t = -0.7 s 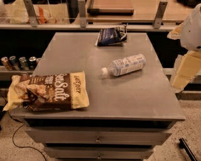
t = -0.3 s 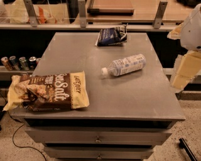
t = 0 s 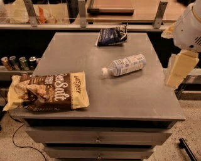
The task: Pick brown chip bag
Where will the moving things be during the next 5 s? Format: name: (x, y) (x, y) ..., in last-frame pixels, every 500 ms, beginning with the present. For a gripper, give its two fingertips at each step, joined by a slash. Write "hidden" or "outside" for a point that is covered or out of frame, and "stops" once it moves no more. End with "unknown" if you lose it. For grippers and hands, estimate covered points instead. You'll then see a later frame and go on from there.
robot gripper with yellow fingers: (169, 89)/(162, 36) (139, 85)/(131, 35) (126, 86)/(115, 36) (113, 92)/(97, 42) (91, 101)/(71, 50) (74, 104)/(53, 54) (61, 98)/(44, 55) (54, 97)/(38, 64) (54, 98)/(36, 71) (55, 99)/(36, 76) (55, 96)/(42, 81)

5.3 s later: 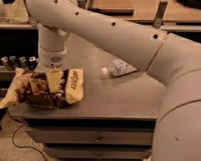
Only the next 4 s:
brown chip bag: (45, 88) (49, 75) (48, 62) (49, 53) (48, 47) (49, 49) (49, 50) (49, 51) (50, 52)
robot gripper with yellow fingers: (54, 94)/(47, 85) (57, 76)/(52, 70) (57, 63)/(52, 57) (58, 54)/(53, 48) (57, 48)/(52, 43) (58, 50)/(53, 44) (59, 51)/(54, 45) (59, 52)/(54, 46) (59, 53)/(54, 47)

